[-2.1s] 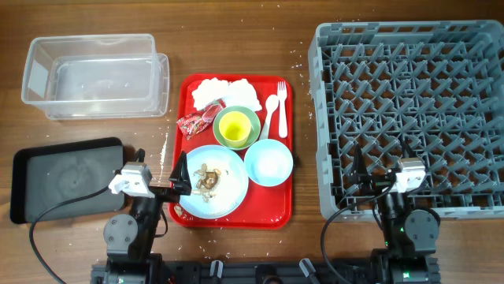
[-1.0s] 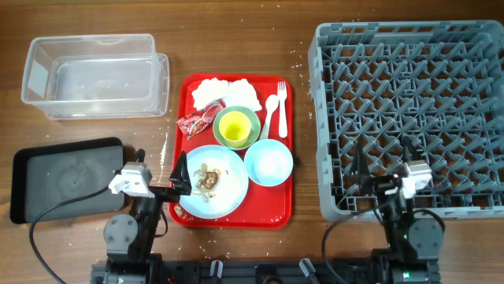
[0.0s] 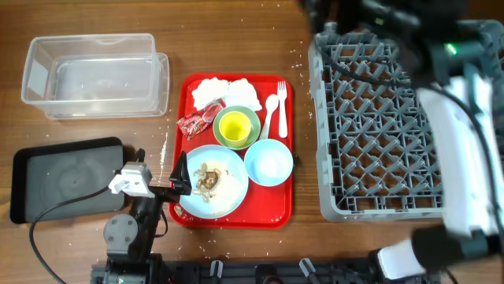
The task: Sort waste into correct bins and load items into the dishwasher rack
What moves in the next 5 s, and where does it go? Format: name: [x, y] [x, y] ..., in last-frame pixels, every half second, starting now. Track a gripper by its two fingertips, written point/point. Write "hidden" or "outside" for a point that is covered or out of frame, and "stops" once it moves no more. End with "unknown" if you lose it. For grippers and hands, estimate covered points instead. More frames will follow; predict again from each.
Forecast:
yellow cup: [235, 127] [235, 127] [235, 127] [235, 127] [256, 117] [310, 92] [364, 66] [396, 65] [402, 77] [405, 83] [409, 88]
robot's left gripper: [144, 150]/[183, 152] [144, 150]/[182, 152] [137, 147]/[177, 148] [94, 165]/[132, 146] stops
robot's right gripper: outside [245, 16]/[281, 4] [230, 88]/[248, 75] [215, 133]/[228, 127] [224, 133]/[224, 132] [352, 29]/[352, 29] [403, 45]/[403, 45] [416, 61]/[415, 62] [475, 58]/[480, 64] [394, 58]/[394, 58] [411, 68]/[416, 70]

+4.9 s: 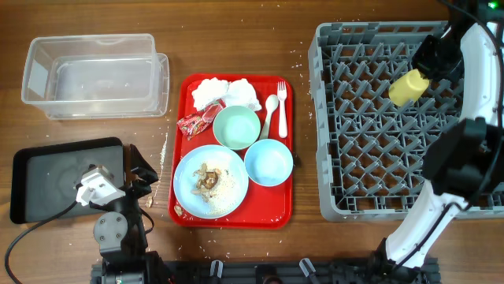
green bowl: [236, 128] [236, 128] [236, 128] [238, 126] [416, 51] [452, 43] [452, 54] [451, 66] [453, 69] [453, 72] [453, 76]
robot's right gripper: [423, 74]/[424, 75] [234, 82]/[269, 72] [211, 128]/[224, 121] [220, 133]/[220, 133] [404, 27]/[404, 27] [466, 30]/[465, 30] [464, 45]/[463, 46] [452, 19]/[465, 31] [487, 80]/[487, 80] [470, 69]/[470, 69] [297, 58]/[329, 58]

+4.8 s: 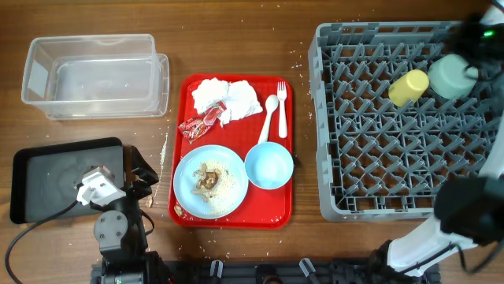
white plastic fork: [282, 109] [282, 109] [282, 109] [349, 65] hidden hidden [354, 83] [354, 83] [354, 83] hidden hidden
white plastic spoon: [268, 120] [268, 120] [268, 121] [268, 121] [268, 121] [266, 121] [263, 121] [260, 121] stops
robot's left gripper: [96, 167]/[133, 148] [104, 160]/[142, 146] [102, 162]/[140, 147] [100, 163]/[138, 147] [100, 163]/[137, 147] [100, 163]/[137, 147] [101, 164]/[138, 148] [101, 164]/[138, 148] [101, 164]/[138, 148] [101, 161]/[139, 145] [143, 71]/[178, 64]
robot's right gripper: [442, 39]/[452, 45] [274, 98]/[290, 97] [280, 111]/[284, 111] [336, 52]/[339, 52] [328, 69]/[351, 69] [270, 117]/[285, 118] [267, 114]/[283, 113] [264, 121]/[273, 119] [272, 123]/[272, 123] [266, 94]/[289, 90] [347, 35]/[385, 46]

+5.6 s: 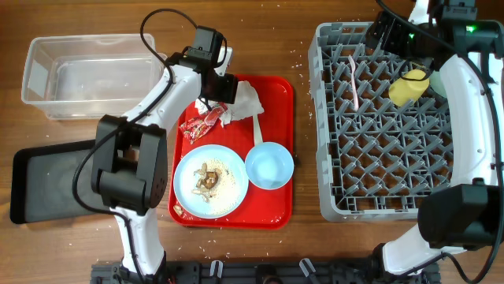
white plastic spoon: [256, 121] [256, 121] [256, 121] [256, 121] [256, 121] [256, 121] [256, 121] [256, 121] [262, 118] [304, 101] [346, 84]
crumpled white napkin: [229, 101] [227, 69] [101, 78] [108, 77] stops
red snack wrapper: [202, 122] [211, 133] [208, 136] [208, 136] [208, 136] [208, 118] [106, 80] [108, 89] [109, 95] stops
robot's left gripper: [215, 89]/[236, 93] [216, 64]/[216, 64] [86, 70]/[109, 45] [197, 111]/[223, 100] [202, 133]/[216, 121] [205, 106]/[205, 106] [75, 81]/[89, 48] [69, 105]/[87, 66] [72, 114]/[91, 76] stops
robot's right gripper: [368, 33]/[406, 47] [368, 33]/[406, 47] [368, 33]/[406, 47] [368, 33]/[406, 47] [368, 33]/[406, 47] [368, 33]/[406, 47] [370, 22]/[402, 47] [257, 104]/[277, 101] [250, 119]/[262, 117] [272, 88]/[273, 88] [348, 61]/[376, 60]

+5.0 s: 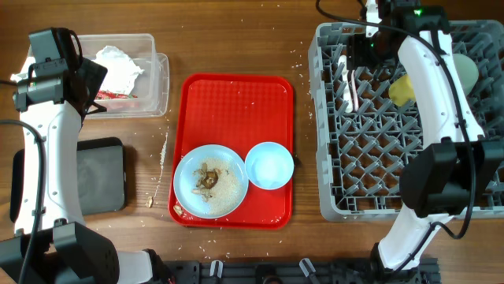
light blue bowl: [269, 166] [269, 166] [269, 166] [278, 155] [309, 116] [340, 77] [414, 106] [416, 118] [418, 130] [419, 136] [419, 136]
robot's left gripper: [72, 114]/[91, 76] [194, 114]/[223, 101] [102, 105]/[129, 72] [71, 122]/[92, 84] [71, 122]/[92, 85] [71, 123]/[92, 85] [71, 124]/[92, 86] [71, 124]/[92, 86] [81, 129]/[102, 91] [222, 131]/[238, 123] [236, 166]/[249, 158]
robot's right gripper: [348, 61]/[376, 60] [334, 42]/[371, 49] [253, 118]/[286, 111] [233, 145]/[257, 155] [244, 151]/[248, 153] [326, 60]/[326, 60] [416, 98]/[416, 98] [437, 113]/[439, 117] [427, 77]/[451, 100] [360, 50]/[392, 71] [377, 51]/[408, 76]

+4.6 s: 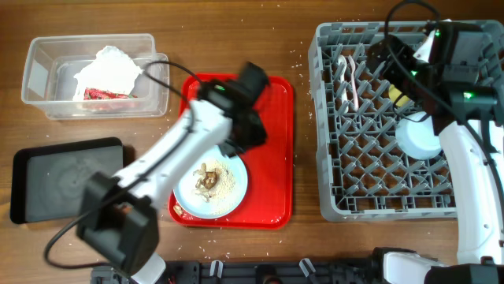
light blue plate: [210, 181] [210, 181] [208, 182] [157, 152] [107, 132] [68, 145] [56, 143] [60, 135] [129, 130] [221, 129] [232, 135]
rice and food scraps: [213, 183] [213, 183] [211, 184] hidden hidden [78, 170] [71, 186] stops
robot's left gripper: [241, 149]/[257, 142] [234, 163]/[245, 156] [236, 160]/[236, 160] [223, 139]/[223, 139] [113, 98]/[113, 98] [63, 107]/[63, 107] [31, 111]/[31, 111] [20, 111]/[20, 111] [138, 81]/[138, 81] [234, 121]/[263, 112] [54, 96]/[77, 53]
robot's right gripper: [371, 49]/[403, 73] [377, 51]/[409, 76] [385, 51]/[417, 77] [387, 51]/[420, 77] [387, 51]/[420, 77] [387, 51]/[420, 77] [387, 51]/[420, 77] [387, 51]/[420, 77] [375, 47]/[403, 75] [351, 52]/[382, 74] [247, 105]/[279, 97]

